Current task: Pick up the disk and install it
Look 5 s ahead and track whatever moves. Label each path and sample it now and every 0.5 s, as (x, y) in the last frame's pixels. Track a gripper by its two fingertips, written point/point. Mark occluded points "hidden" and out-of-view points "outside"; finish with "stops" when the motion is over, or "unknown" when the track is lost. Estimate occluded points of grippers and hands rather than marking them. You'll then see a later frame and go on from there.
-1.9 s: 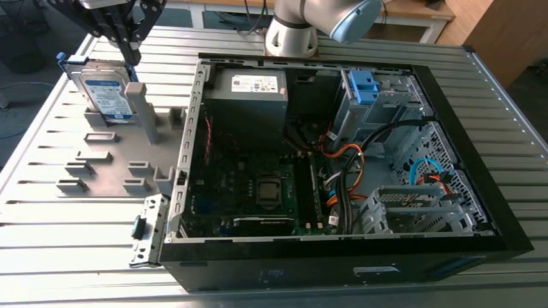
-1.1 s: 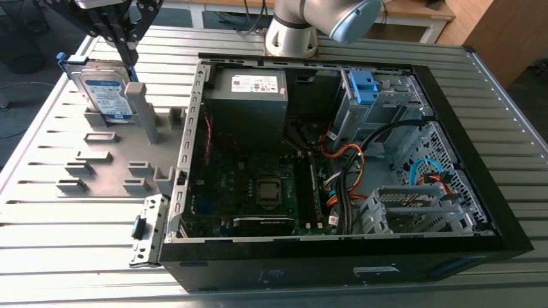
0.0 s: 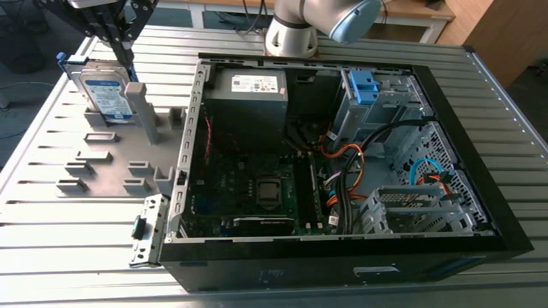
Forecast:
gripper: (129, 62)/(129, 62) (127, 61)/(127, 61) (126, 61)/(125, 61) (124, 61)/(123, 61) (122, 61)/(121, 61) (120, 61)/(120, 61) (118, 61)/(118, 61) (117, 61)/(116, 61) (115, 61)/(115, 61) stops

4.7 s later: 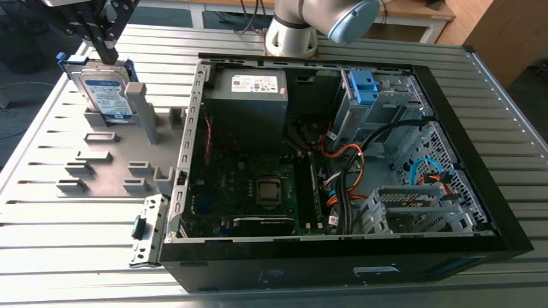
gripper: (113, 61)/(113, 61) (112, 61)/(111, 61) (110, 61)/(110, 61) (109, 61)/(108, 61) (107, 61)/(107, 61) (106, 60)/(105, 60) (104, 60)/(104, 60) (103, 60)/(102, 60) (101, 60)/(101, 60) stops

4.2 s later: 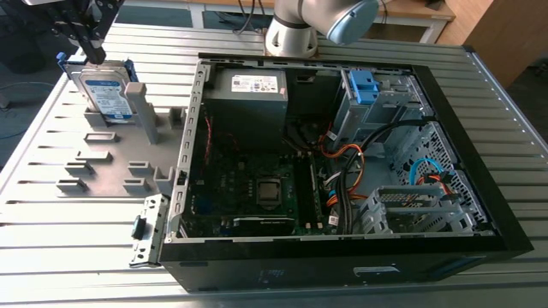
gripper: (101, 60)/(100, 60) (99, 60)/(99, 60) (98, 60)/(97, 60) (96, 60)/(96, 60) (94, 60)/(94, 60) (92, 60)/(92, 60) (90, 60)/(90, 60) (89, 60)/(88, 60) (87, 60)/(87, 60) (84, 60)/(83, 60) (80, 59)/(79, 59)

